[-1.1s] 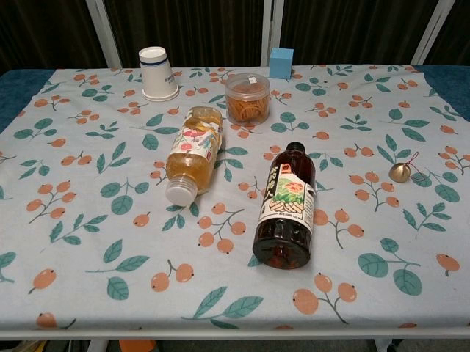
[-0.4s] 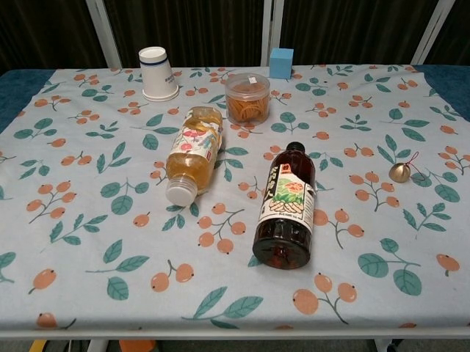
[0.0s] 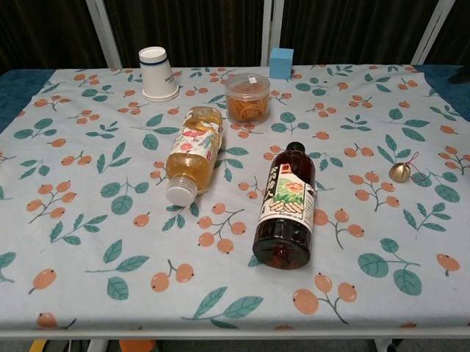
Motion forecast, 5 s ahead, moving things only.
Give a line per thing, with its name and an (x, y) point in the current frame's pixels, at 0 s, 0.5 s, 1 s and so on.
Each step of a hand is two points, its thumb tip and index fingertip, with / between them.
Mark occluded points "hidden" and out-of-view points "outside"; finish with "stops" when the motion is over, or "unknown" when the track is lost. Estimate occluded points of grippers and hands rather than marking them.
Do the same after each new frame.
small brass garlic ornament with red string: (400, 172) (400, 172) (400, 172) (400, 172) (400, 172) (400, 172) (400, 172) (400, 172) (399, 171) (399, 162) (440, 78)
five-fingered robot hand: (469, 139)/(448, 81) (438, 170)/(380, 112) (432, 172)/(389, 136) (422, 171)/(391, 147) (416, 172)/(399, 156) (413, 169)/(403, 158) (408, 166)/(402, 159) (408, 167)/(401, 161) (408, 165)/(405, 162) (410, 157)/(409, 153) (454, 70)/(455, 65)

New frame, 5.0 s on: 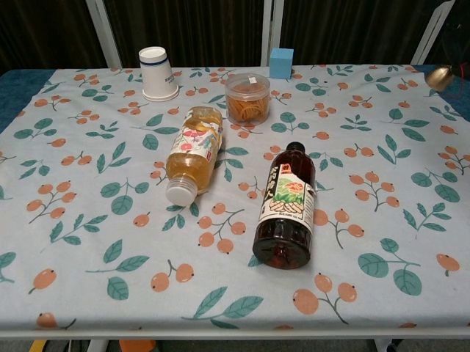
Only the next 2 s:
small brass garlic ornament with red string: (440, 78) (469, 46) (450, 97) (420, 143) (405, 154)
five-fingered robot hand: (454, 70)/(455, 65) outside outside (430, 138)/(429, 133) (414, 148)/(413, 144)

